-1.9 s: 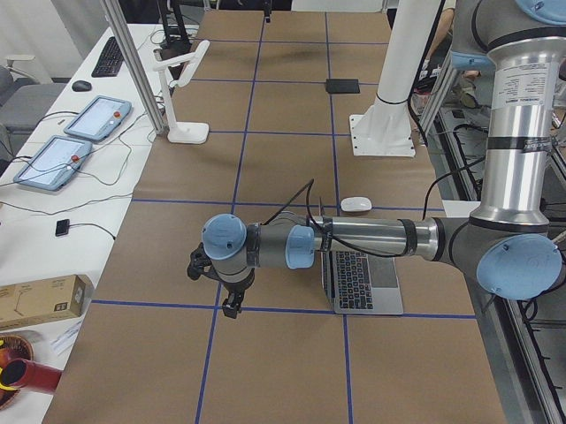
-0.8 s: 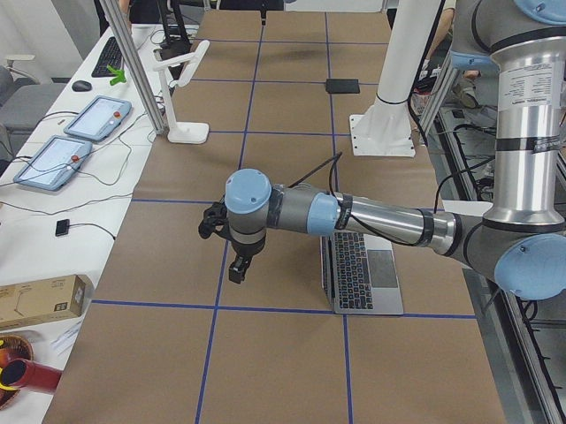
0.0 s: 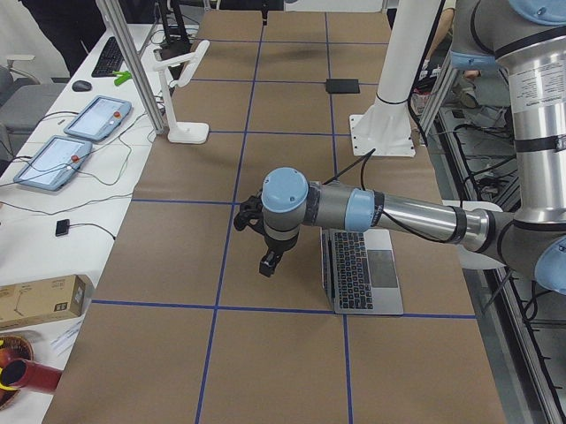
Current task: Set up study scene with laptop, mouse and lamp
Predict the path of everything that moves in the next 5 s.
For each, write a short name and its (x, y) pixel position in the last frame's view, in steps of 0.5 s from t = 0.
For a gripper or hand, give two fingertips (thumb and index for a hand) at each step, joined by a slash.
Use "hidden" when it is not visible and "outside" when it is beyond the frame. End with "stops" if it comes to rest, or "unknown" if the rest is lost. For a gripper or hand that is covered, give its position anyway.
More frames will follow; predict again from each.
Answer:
grey laptop: (356, 268) (356, 268) (356, 268) (356, 268) (356, 268) (356, 268) (356, 268) (356, 268) (357, 265) (359, 262) (346, 252)
hand on the right: outside outside outside (105, 26)/(110, 22) (106, 37)/(113, 32) (106, 44)/(115, 39) stops
robot's left gripper: (271, 270)/(288, 244) (276, 247)/(300, 229) (289, 234)/(312, 215) (294, 223)/(318, 208) (293, 219)/(318, 207) (299, 219)/(323, 208) (305, 217)/(327, 207) (314, 218)/(326, 214) (316, 216)/(325, 213) (319, 214)/(320, 214) (311, 208)/(312, 207)

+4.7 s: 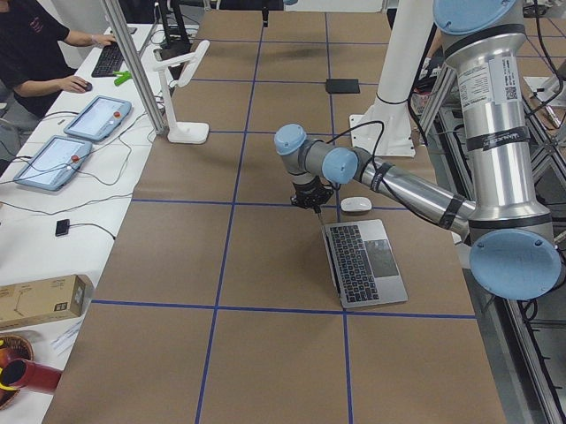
grey laptop: (360, 261) (333, 244) (305, 227) (279, 211) (278, 194) (277, 177) (280, 160) (283, 144) (283, 142) (282, 146) (280, 146)
hand on the left: (82, 80)/(88, 84) (82, 80)/(89, 84) (82, 80)/(89, 84) (82, 80)/(89, 84) (82, 80)/(89, 84) (82, 80)/(88, 84) (83, 80)/(89, 84) (84, 80)/(91, 83) (69, 92)/(74, 96) (46, 111)/(50, 116) outside
hand on the right: (108, 43)/(116, 40) (107, 43)/(116, 39) (107, 43)/(116, 39) (106, 43)/(116, 38) (102, 51)/(112, 46) (97, 58)/(108, 54) (100, 53)/(111, 49) (105, 46)/(115, 41) outside outside outside
robot's left gripper: (317, 212)/(318, 211) (296, 202)/(297, 202) (263, 182)/(264, 182) (246, 154)/(248, 154) (244, 137)/(246, 137) (249, 121)/(250, 121) (249, 101)/(250, 101) (253, 90)/(254, 90) (251, 87)/(253, 87) (253, 95)/(254, 95) (254, 94)/(255, 95)

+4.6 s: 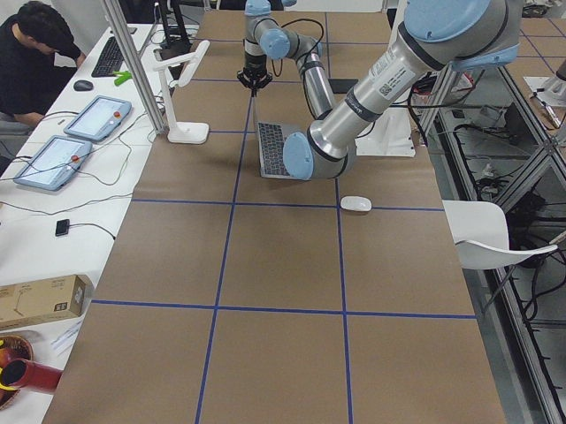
grey laptop: (282, 148) (279, 146) (276, 145) (273, 143) (279, 142) (283, 141) (280, 140) (276, 138) (271, 138) (265, 139) (264, 140)
robot's left gripper: (253, 96)/(255, 96) (254, 92)/(255, 92) (256, 87)/(257, 88) (256, 88)/(257, 88) (257, 91)/(258, 91) (257, 93)/(258, 93) (257, 91)/(258, 91) (253, 87)/(254, 87) (246, 88)/(247, 89) (242, 89)/(243, 90) (241, 91)/(242, 92)

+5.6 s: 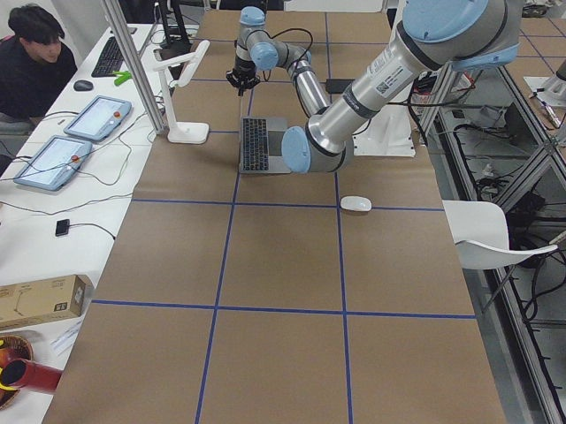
hand on the right: outside (32, 29)/(27, 22) (43, 26)/(41, 19) (55, 22)/(57, 16) (67, 18)/(72, 13) outside outside outside outside outside outside
robot's left gripper: (240, 96)/(241, 96) (239, 97)/(241, 97) (238, 97)/(242, 97) (236, 95)/(244, 96) (239, 92)/(248, 93) (241, 102)/(258, 102) (236, 128)/(257, 123) (225, 172)/(248, 159) (229, 201)/(248, 183) (240, 221)/(257, 201) (249, 238)/(265, 216)
robot's right gripper: (265, 23)/(266, 15) (265, 23)/(266, 15) (265, 23)/(266, 15) (265, 23)/(266, 15) (264, 23)/(266, 15) (263, 20)/(264, 13) (264, 19)/(263, 13) (278, 32)/(275, 28) (292, 47)/(292, 45) (309, 51)/(309, 49) (321, 62)/(320, 60)

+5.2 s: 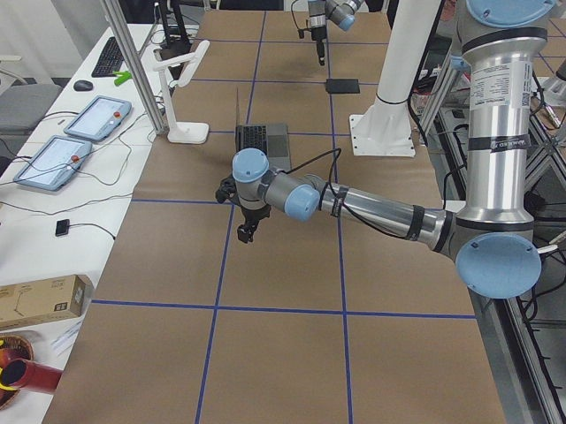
robot's right gripper: (323, 67)/(322, 64) (330, 74)/(329, 71) (336, 76)/(334, 73) (338, 77)/(337, 75) (338, 78)/(337, 75) (338, 79)/(337, 76) (335, 78)/(335, 76) stops

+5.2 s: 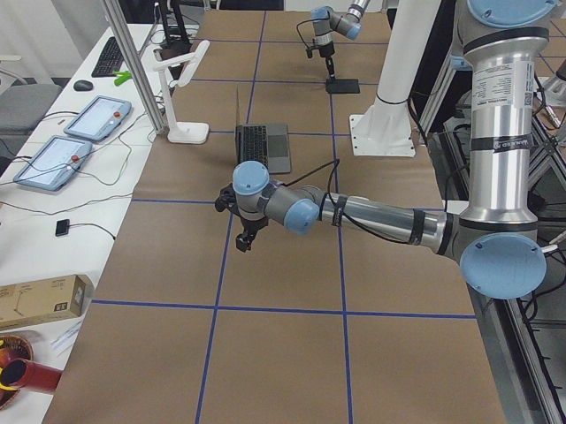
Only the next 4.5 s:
black mouse pad: (342, 86) (342, 86) (340, 85) (337, 84) (330, 81) (310, 73) (291, 65) (280, 64) (278, 69) (277, 74)
robot's right gripper: (335, 82)/(334, 80) (335, 82)/(334, 80) (335, 81)/(335, 80) (334, 80)/(334, 80) (324, 73)/(324, 73) (302, 56)/(302, 56) (282, 52)/(282, 52) (273, 53)/(273, 53) (273, 64)/(273, 64) (271, 68)/(271, 68)

